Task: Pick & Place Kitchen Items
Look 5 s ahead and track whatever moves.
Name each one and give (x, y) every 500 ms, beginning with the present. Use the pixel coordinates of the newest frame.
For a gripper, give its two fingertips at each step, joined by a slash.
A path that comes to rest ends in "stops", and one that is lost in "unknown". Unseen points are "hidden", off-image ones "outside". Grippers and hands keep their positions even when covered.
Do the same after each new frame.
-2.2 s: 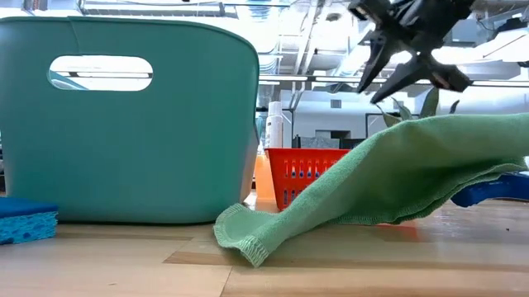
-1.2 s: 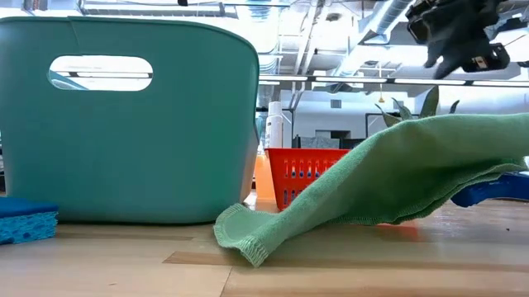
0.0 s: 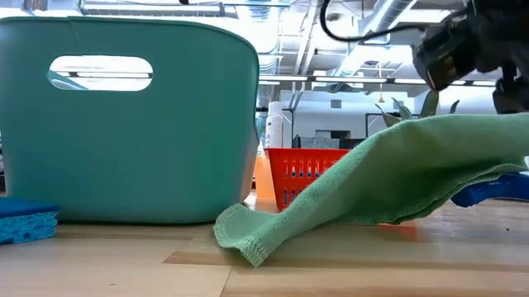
spray bottle with blue trigger: (508, 186) (510, 190) (511, 191) (511, 193) (514, 202) (516, 168) (517, 104) (514, 66) (512, 45) (482, 46) (444, 32)
green cloth: (388, 180) (387, 182) (387, 183) (386, 184) (384, 192) (374, 207) (365, 232) (364, 238) (364, 238) (358, 237) (354, 236)
robot's right gripper: outside outside outside outside outside outside outside (501, 49)/(508, 71) (478, 36)/(487, 57) outside/(414, 3) outside

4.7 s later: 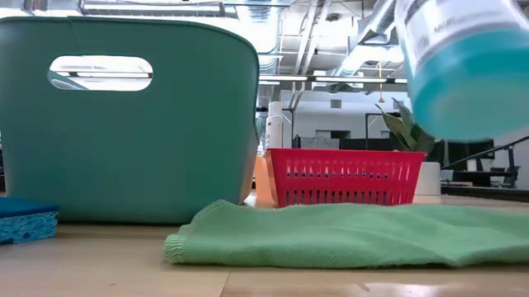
spray bottle with blue trigger: (463, 50) (431, 21) (396, 34) (380, 57) (352, 76) (329, 88) (318, 106) (314, 118) (311, 124) (313, 130) (312, 132)
robot's right gripper: outside outside outside outside/(373, 10) (334, 26)/(339, 33) (323, 40)/(328, 46) (306, 54)/(311, 59) (301, 70)/(305, 74) (300, 80)/(305, 83) (301, 86)/(306, 89) (300, 91)/(305, 94)

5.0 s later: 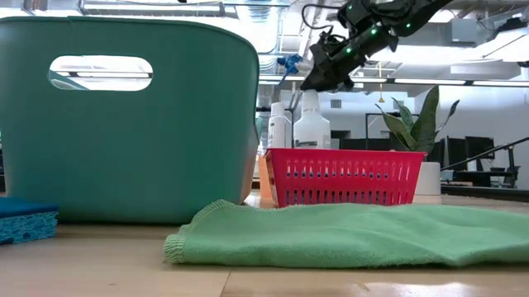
robot's left gripper: outside outside outside outside outside outside outside (216, 10)/outside (141, 9)/outside (33, 29)/(48, 7) outside
robot's right gripper: (300, 91)/(305, 94) (297, 94)/(302, 97) (298, 100)/(310, 108) (310, 81)/(322, 91) (335, 58)/(347, 72) (358, 41)/(370, 57) (369, 34)/(380, 52) stops

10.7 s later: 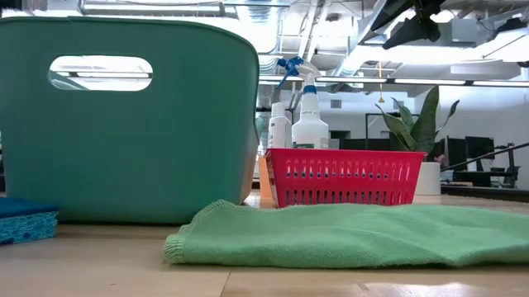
robot's left gripper: outside outside outside outside outside outside (219, 16)/(219, 15) (176, 73)/(176, 72) (146, 118)/(146, 118) (147, 129)/(147, 126) (148, 134)/(147, 121)

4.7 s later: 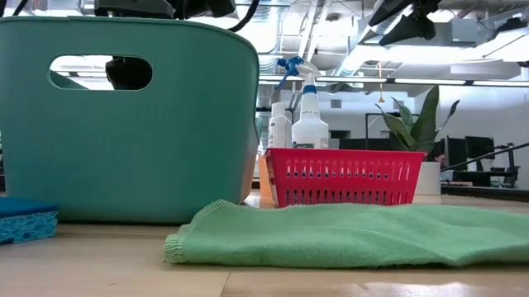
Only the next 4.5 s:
robot's left gripper: (148, 130)/(147, 125) (154, 129)/(151, 110) (190, 64)/(189, 33) (206, 33)/(212, 11) (189, 29)/(199, 11) (164, 41)/(171, 28) (144, 48)/(148, 34) (126, 56)/(127, 39) (6, 91)/(5, 64) outside
robot's right gripper: (368, 30)/(378, 47) (368, 30)/(378, 47) (368, 30)/(377, 47) (369, 30)/(378, 47) (371, 33)/(380, 49) (370, 37)/(383, 53) (354, 55)/(371, 71) (349, 55)/(366, 71) (356, 43)/(372, 60) (356, 43)/(372, 61)

